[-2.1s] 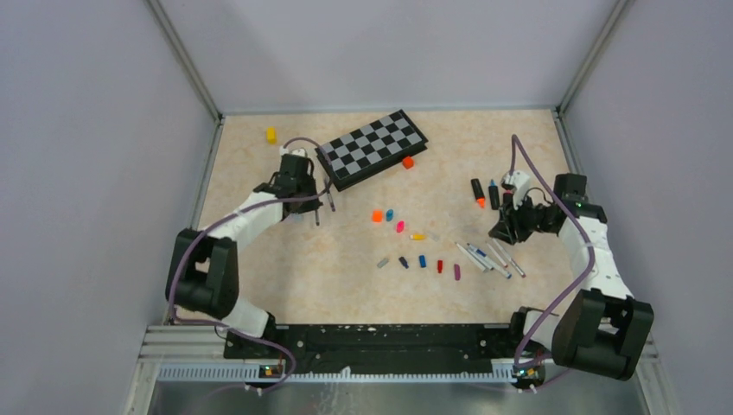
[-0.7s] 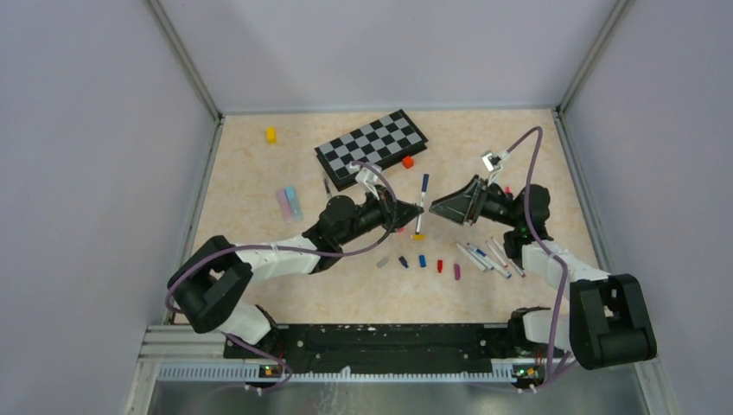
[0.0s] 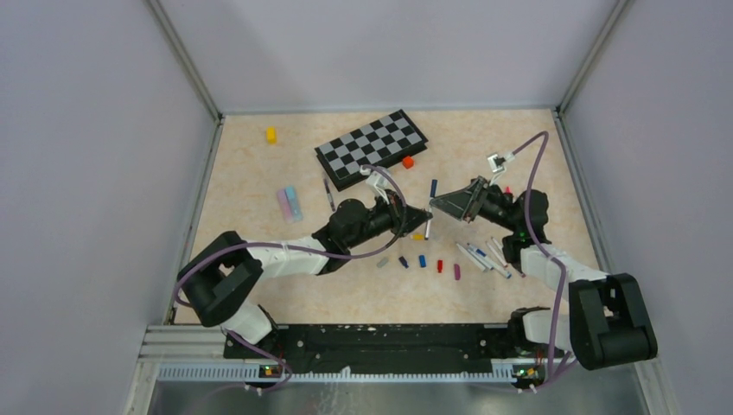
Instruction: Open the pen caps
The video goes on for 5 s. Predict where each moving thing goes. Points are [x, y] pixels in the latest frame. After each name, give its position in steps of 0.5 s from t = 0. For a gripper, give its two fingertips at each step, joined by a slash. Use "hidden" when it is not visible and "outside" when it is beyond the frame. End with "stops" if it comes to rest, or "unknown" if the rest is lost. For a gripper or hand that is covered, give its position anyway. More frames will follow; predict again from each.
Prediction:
white marker: [429, 213] [432, 213] [432, 220] [435, 238] [435, 238] [435, 237] [435, 234] [436, 231] [445, 241] [466, 233] [489, 233]
dark blue marker cap: [433, 188] [436, 188] [432, 196] [429, 219] [429, 221] [428, 219] [426, 213] [419, 203] hidden hidden hidden
robot's left gripper: [431, 214]/[431, 214] [434, 214]/[434, 214] [414, 207]/[431, 224] [421, 207]/[432, 220] [427, 208]/[435, 212] [433, 210]/[438, 211] [435, 209]/[435, 209] [398, 157]/[398, 157] [374, 143]/[375, 143] [369, 167]/[369, 167] [365, 202]/[366, 203]
robot's right gripper: [430, 199]/[432, 198] [426, 204]/[427, 204] [424, 209]/[424, 209] [426, 236]/[426, 236] [426, 235]/[426, 235] [425, 230]/[425, 230] [425, 230]/[426, 229] [427, 235]/[427, 235] [431, 240]/[431, 240] [449, 231]/[449, 230] [480, 225]/[480, 225]

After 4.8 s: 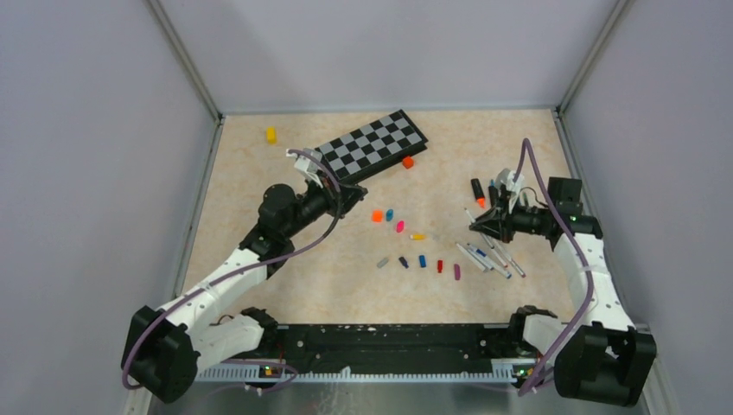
white marker: [480, 228] [503, 239] [517, 245] [522, 245] [517, 247] [510, 252] stops
dark blue marker cap: hidden hidden [376, 241] [374, 241] [373, 241] [382, 246] [401, 256] hidden hidden [472, 272] [483, 277]
robot's left gripper: [365, 189]/[365, 189] [369, 226]/[370, 226] [379, 238]/[380, 238] [379, 237]/[380, 238] [377, 238]/[378, 238] [382, 242]/[382, 243] [421, 258]/[422, 258] [468, 269]/[469, 270] [470, 272]/[471, 272] [468, 268]/[474, 270] [463, 263]/[468, 265]
robot's right gripper: [471, 223]/[471, 223] [500, 238]/[501, 237] [515, 248]/[515, 247] [517, 241]/[517, 241] [513, 241]/[515, 240] [511, 242]/[514, 240] [502, 220]/[506, 217] stops

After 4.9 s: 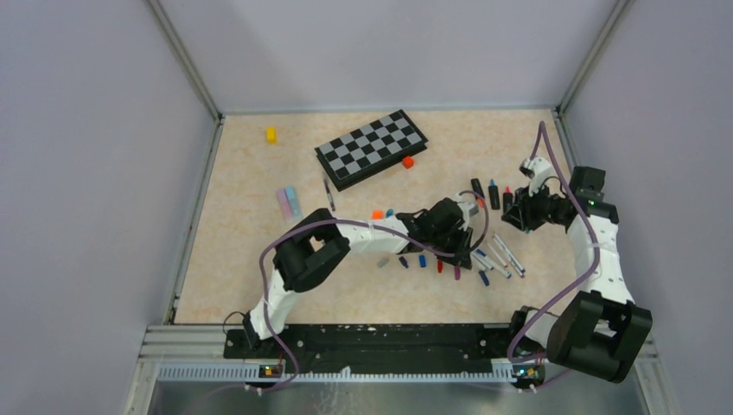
robot's left gripper: [465, 264]/[471, 266] [415, 220]/[433, 230] [324, 197]/[354, 195] [322, 199]/[337, 196] [325, 194]/[334, 193] [326, 194]/[329, 194] [324, 195]/[324, 195] [316, 202]/[316, 202] [320, 204]/[321, 204] [325, 205]/[325, 205] [329, 210]/[329, 210]
robot's right gripper: [503, 216]/[508, 213] [498, 219]/[502, 216] [496, 221]/[500, 218] [496, 221]/[500, 217] [496, 221]/[500, 217] [496, 221]/[500, 217] [496, 221]/[500, 217] [495, 221]/[499, 217] [491, 223]/[494, 219] stops

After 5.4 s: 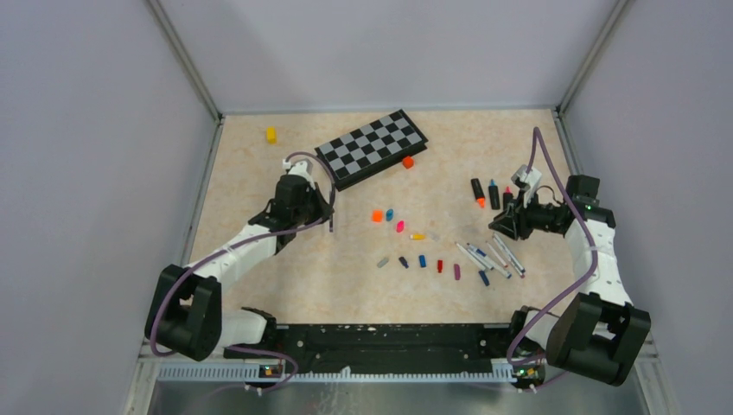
thin purple pen: [332, 209] [333, 211] [333, 212] [333, 214] [333, 215] [334, 216] [336, 215] [338, 215] [339, 214] [371, 217] [405, 217]
clear pen cap: [332, 189] [333, 191] [334, 192] [334, 194] [334, 195] [334, 195] [336, 194] [339, 193] [340, 193] [374, 194] [408, 193]
robot's left gripper: [331, 210]/[332, 210] [333, 215]/[333, 215] [334, 216]/[334, 216] [334, 216]/[334, 216] [334, 216]/[334, 216] [335, 217]/[335, 217] [336, 217]/[336, 217] [338, 217]/[338, 217] [339, 216]/[340, 216] [359, 216]/[359, 216] [406, 219]/[406, 219]
robot's right gripper: [490, 224]/[493, 219] [490, 224]/[493, 220] [489, 224]/[493, 220] [489, 224]/[493, 220] [489, 225]/[493, 220] [489, 224]/[493, 220] [489, 225]/[492, 220] [487, 226]/[491, 222] [486, 226]/[489, 222] [468, 232]/[470, 227] [454, 221]/[459, 213]

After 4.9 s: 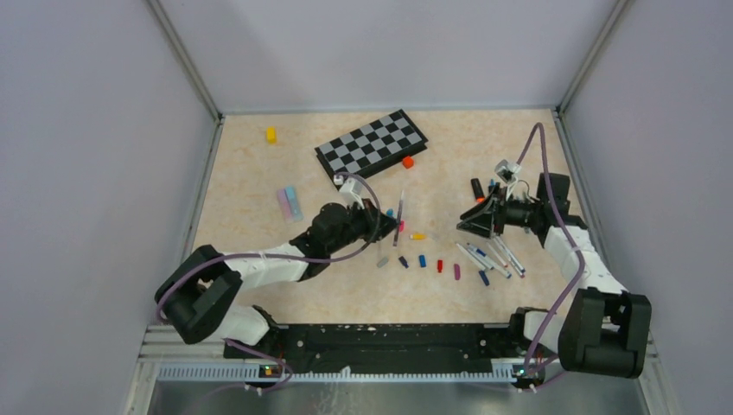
thin purple pen: [399, 219] [428, 211] [442, 215] [446, 215] [452, 213] [483, 226] [511, 239] [518, 245] stops
clear pen cap: [402, 195] [430, 187] [445, 190] [448, 190] [450, 189] [476, 205] [500, 222] [508, 229] stops
robot's left gripper: [399, 221]/[399, 221] [429, 213]/[429, 213] [443, 218]/[443, 218] [447, 218]/[447, 218] [424, 216]/[447, 225] [374, 206]/[399, 214] [345, 210]/[373, 217] [338, 212]/[367, 218] stops
robot's right gripper: [456, 224]/[459, 217] [447, 206]/[451, 203] [441, 205]/[446, 204] [441, 207]/[441, 207] [445, 205]/[445, 205] [480, 210]/[481, 210] [504, 228]/[504, 228] [513, 235]/[513, 235] [512, 240]/[512, 240] stops

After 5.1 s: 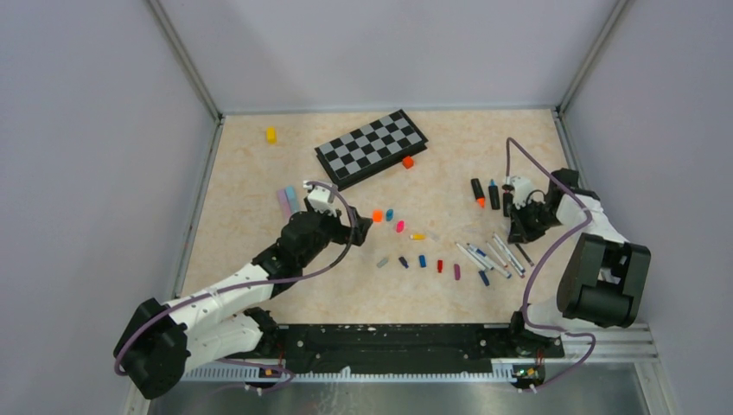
thin purple pen: [520, 248] [492, 232] [468, 241] [463, 245] [461, 242] [458, 239] [469, 239] [502, 230] [520, 237] [511, 250] [511, 250]
clear pen cap: [510, 232] [481, 215] [457, 225] [451, 228] [449, 224] [423, 196] [382, 171] [376, 204] [371, 227] [374, 232] [388, 242]
robot's left gripper: [343, 212]/[371, 220] [392, 222]/[407, 237] [433, 215]/[444, 229] [450, 217]/[454, 222] [453, 218]/[453, 219] [445, 211]/[445, 212] [370, 139]/[370, 139] [375, 196]/[375, 196] [370, 222]/[370, 223] [371, 225]/[372, 225] [395, 241]/[395, 241]
robot's right gripper: [511, 240]/[511, 239] [480, 223]/[480, 223] [455, 237]/[455, 237] [449, 240]/[449, 240] [448, 241]/[448, 238] [443, 241]/[443, 241] [445, 246]/[445, 245] [489, 229]/[489, 229] [511, 236]/[512, 235] [507, 244]/[511, 242] [506, 234]/[510, 232]

